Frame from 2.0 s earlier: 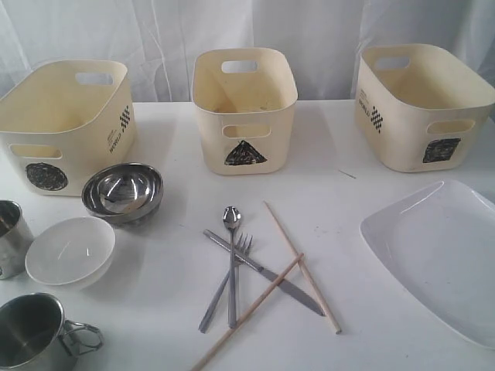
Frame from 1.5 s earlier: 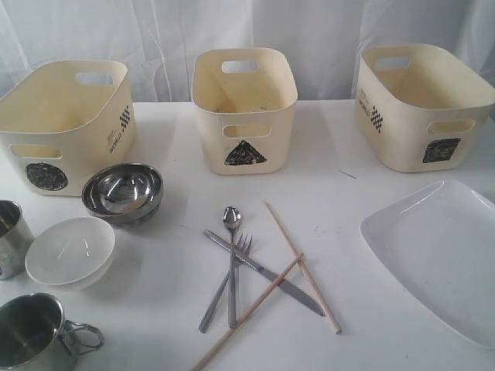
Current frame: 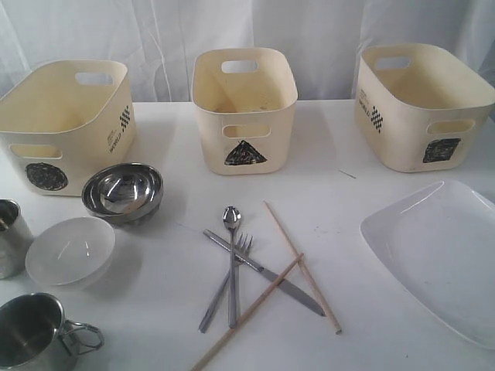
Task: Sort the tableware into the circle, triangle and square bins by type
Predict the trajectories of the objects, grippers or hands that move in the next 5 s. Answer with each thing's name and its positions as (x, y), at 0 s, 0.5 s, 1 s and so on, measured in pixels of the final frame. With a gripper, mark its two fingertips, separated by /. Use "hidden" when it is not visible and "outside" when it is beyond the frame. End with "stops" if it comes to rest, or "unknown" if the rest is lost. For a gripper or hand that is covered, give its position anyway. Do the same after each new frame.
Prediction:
small steel mug: (9, 238) hidden hidden (60, 80) (72, 127) (71, 130) (71, 130) (71, 130) (71, 130) hidden hidden
white bowl: (70, 253) (71, 253) (71, 254) (71, 254) (71, 254) (71, 254) hidden hidden (79, 53) (71, 89) (67, 107)
robot's left gripper: outside outside outside (54, 8)/(67, 9) outside/(55, 5) (16, 131)/(51, 134) (57, 206)/(83, 207) outside outside (55, 10)/(91, 19) (52, 138)/(90, 126)

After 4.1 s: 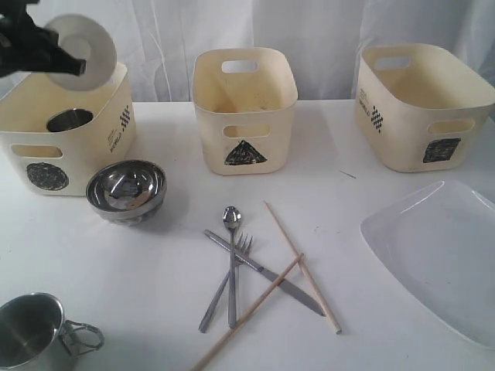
white bowl: (79, 53) (69, 98) (67, 107) stops
steel bowl: (126, 192) (126, 192) (126, 192) (131, 191) (132, 169) (107, 109) (62, 49) (62, 93) stops
large steel mug: (37, 337) (37, 337) (37, 337) (37, 337) (37, 337) (37, 337) (37, 337) (37, 337) (39, 335) (45, 329) (63, 318)
robot's left gripper: outside outside/(79, 4) (66, 146)/(102, 130) (105, 163)/(136, 146) (128, 181)/(136, 178) outside outside outside outside/(20, 162) (24, 240)/(56, 241) (30, 237)/(50, 237)

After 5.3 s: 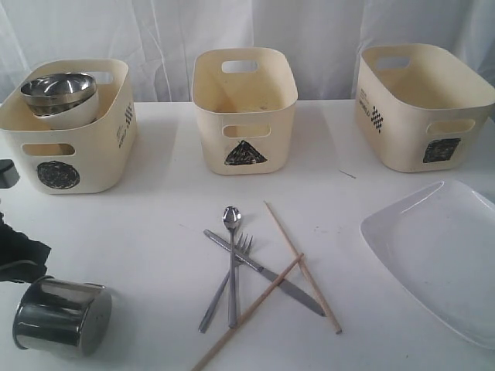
steel bowl: (59, 94) (59, 94) (59, 94) (59, 94) (59, 94) (59, 94) (59, 94) (59, 94) (62, 92) (68, 81) (57, 81)
large steel mug: (63, 318) (63, 318) (63, 318) (63, 318) (82, 319) (83, 299) (65, 204) (47, 61) (70, 62) (79, 73) (92, 87)
robot's left gripper: (28, 226)/(50, 227) (1, 175)/(51, 176) (21, 231)/(65, 232) (20, 238)/(64, 240) (59, 256)/(97, 250) (58, 286)/(95, 277) (80, 247)/(85, 244) outside (78, 37)/(83, 38) (75, 36)/(100, 37) outside

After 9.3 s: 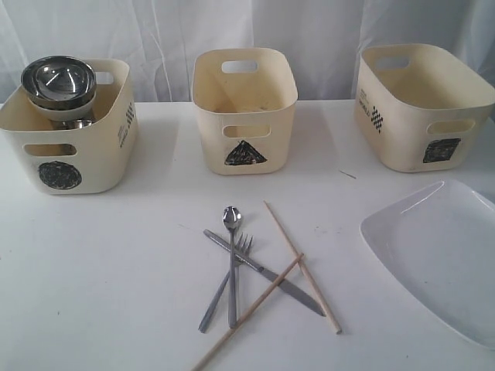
steel spoon: (232, 263) (232, 263) (232, 263) (232, 263) (232, 263) (230, 262) (231, 256) (220, 247) (188, 202) (227, 57) (234, 103)
steel fork: (226, 281) (226, 281) (226, 281) (226, 281) (226, 281) (219, 276) (211, 268) (207, 256) (203, 257) stops
steel knife: (265, 273) (265, 273) (265, 273) (265, 273) (265, 273) (265, 272) (264, 271) (256, 267) (254, 260) stops
wooden chopstick: (247, 315) (247, 315) (247, 315) (247, 315) (247, 315) (247, 314) (247, 314) (244, 315) (263, 324) stops
wooden chopstick: (302, 267) (302, 267) (302, 267) (302, 267) (302, 267) (303, 267) (303, 267) (303, 267) (317, 257) (325, 250) (325, 250)
robot's right gripper: outside outside (457, 118)/(457, 118) (260, 221)/(260, 221) (218, 276)/(233, 270) (197, 269)/(232, 261) (204, 272)/(238, 262) (225, 263)/(229, 262) (193, 221)/(196, 220) (226, 35)/(228, 35) (232, 69)/(243, 71)

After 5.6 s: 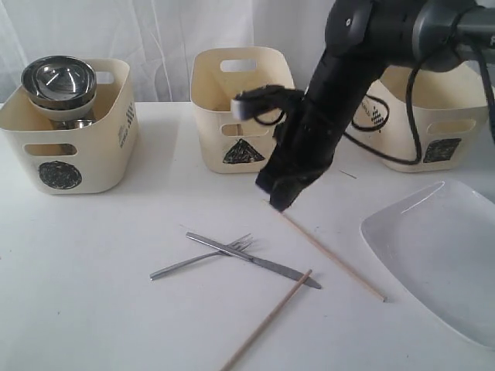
wooden chopstick: (263, 324) (263, 324) (256, 299) (234, 223) (213, 147) (240, 39) (234, 43) (259, 77) (249, 110) (244, 118) (244, 118)
wooden chopstick: (325, 250) (325, 250) (325, 250) (325, 250) (325, 250) (325, 250) (325, 250) (325, 250) (325, 250) (322, 251) (270, 131)
robot's right gripper: (277, 196)/(278, 195) (272, 313)/(263, 285) (288, 323)/(275, 296) (282, 320)/(279, 311) (228, 225)/(228, 220) (257, 26)/(261, 26) (222, 66)/(233, 64) (252, 91)/(265, 87) (288, 243)/(308, 224) (306, 249)/(308, 246) (259, 139)/(263, 137)

